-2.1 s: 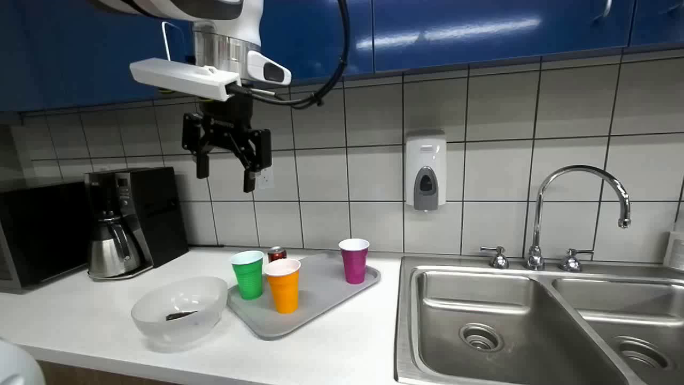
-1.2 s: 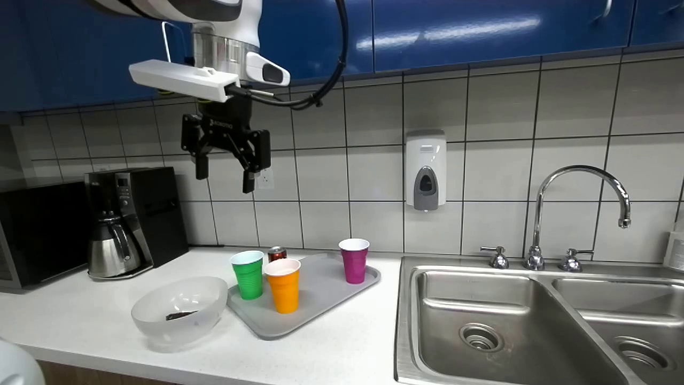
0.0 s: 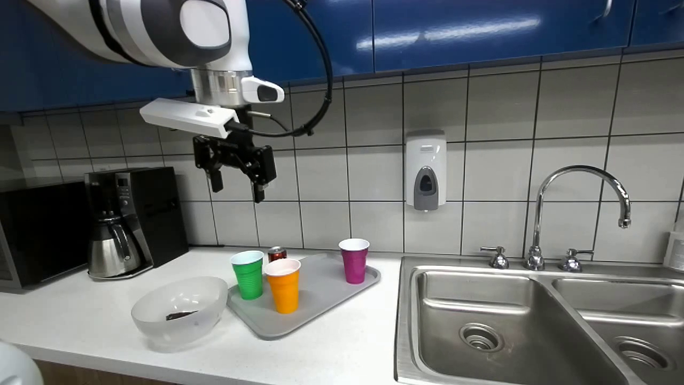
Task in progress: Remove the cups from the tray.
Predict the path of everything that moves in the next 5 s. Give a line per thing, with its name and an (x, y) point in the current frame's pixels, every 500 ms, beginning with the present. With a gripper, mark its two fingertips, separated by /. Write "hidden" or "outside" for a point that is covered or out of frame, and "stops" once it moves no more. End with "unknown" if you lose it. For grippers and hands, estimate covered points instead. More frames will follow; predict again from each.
gripper: (260, 200)/(220, 191) (276, 209)/(238, 201) (288, 222)/(252, 215) (298, 236)/(264, 228) (306, 248)/(274, 240) (310, 258)/(278, 251) (310, 270)/(279, 262) (310, 276)/(280, 269) (311, 282)/(280, 275) (311, 287)/(284, 280) (304, 287)/(294, 285)

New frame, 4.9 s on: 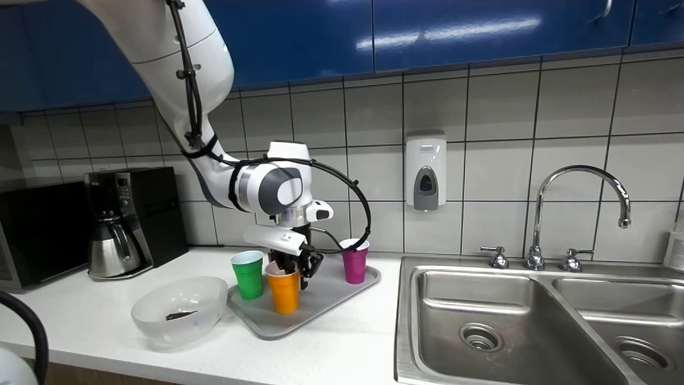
orange plastic cup: (283, 287) (284, 287) (292, 278) (301, 269) (312, 265) (331, 275) (343, 287) (345, 300) (347, 313) (351, 319) (351, 319)
gripper: (305, 288)/(293, 285) (299, 283)/(298, 283) (301, 267)/(300, 267) (309, 257)/(308, 256) (326, 260)/(326, 260) (347, 271)/(346, 271) (362, 284)/(361, 284) (365, 300)/(364, 299) (363, 309)/(362, 309) (373, 316)/(351, 306) (383, 308)/(346, 292)

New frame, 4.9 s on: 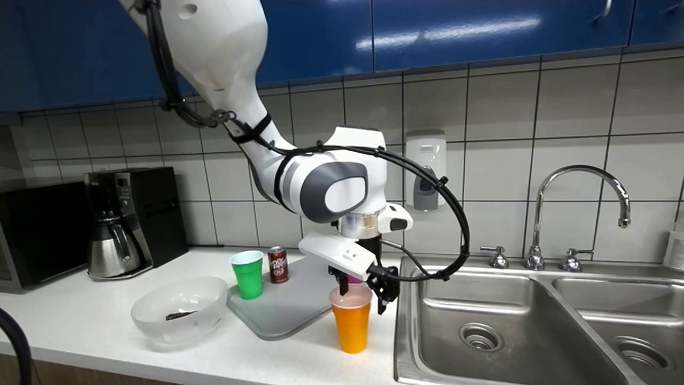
gripper: (381, 312)/(345, 296) (385, 291)/(349, 277) (384, 270)/(348, 258) (380, 254)/(346, 244) (382, 256)/(351, 245) (386, 255)/(357, 244) (389, 255)/(362, 245) (383, 255)/(356, 245) (382, 264)/(356, 255) (377, 267)/(361, 262) (367, 264)/(366, 264)

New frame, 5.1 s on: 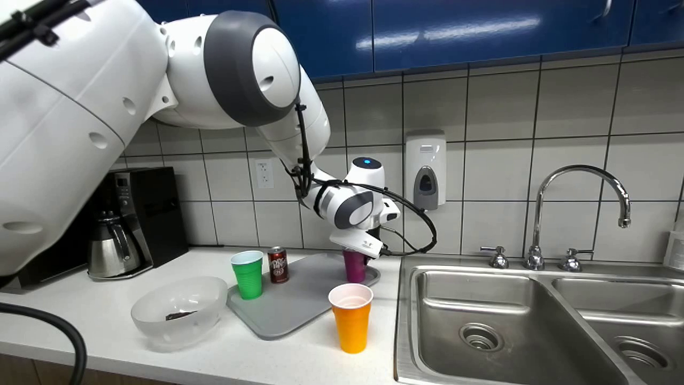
purple plastic cup: (354, 261) (354, 256) (356, 247) (361, 248) (367, 253) (371, 265) (375, 276) (379, 283) stops
gripper: (366, 264)/(366, 264) (366, 258)/(366, 258) (368, 251)/(367, 251) (375, 251)/(374, 250) (380, 256)/(380, 255) (385, 269)/(384, 269) (389, 281)/(388, 280) (395, 289)/(391, 287) (405, 291)/(383, 283) (412, 287)/(380, 275) (411, 272)/(379, 262)

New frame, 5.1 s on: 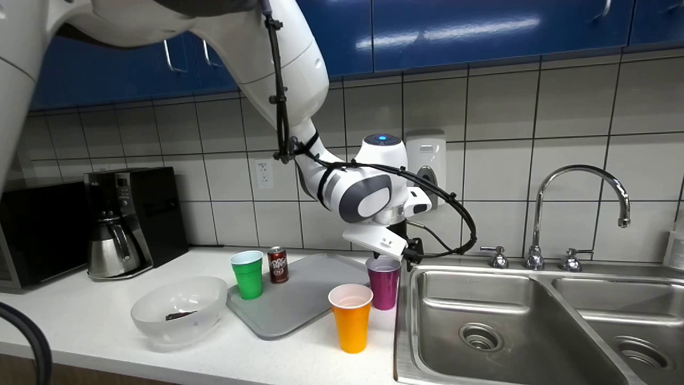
gripper: (410, 270)/(378, 259) (400, 249)/(369, 240) (376, 238)/(346, 230) (344, 235)/(315, 227) (320, 236)/(292, 226) (293, 239)/(265, 229) (274, 249)/(245, 239) (264, 263)/(233, 256) (274, 268)/(243, 262) (273, 270)/(243, 265) (273, 273)/(247, 270)

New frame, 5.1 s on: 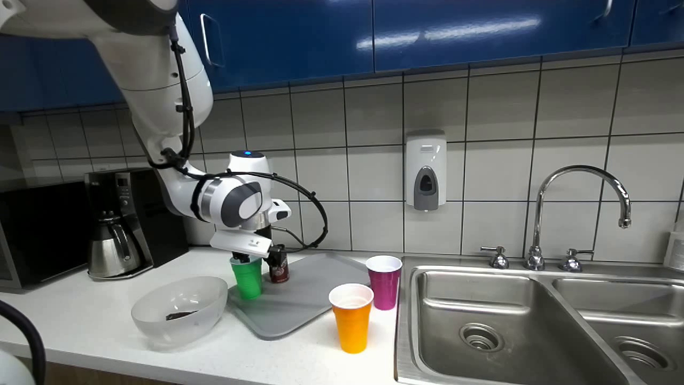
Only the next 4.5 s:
green plastic cup: (248, 274) (246, 277) (248, 274) (251, 270) (252, 262) (246, 254) (235, 248) (221, 249) (214, 252) (211, 253)
gripper: (272, 274)/(248, 270) (264, 274)/(258, 273) (262, 269)/(262, 269) (265, 266)/(264, 266) (267, 259)/(266, 259) (262, 249)/(261, 249) (250, 245)/(249, 245) (237, 245)/(236, 245) (228, 246)/(227, 246) (226, 249)/(225, 249)

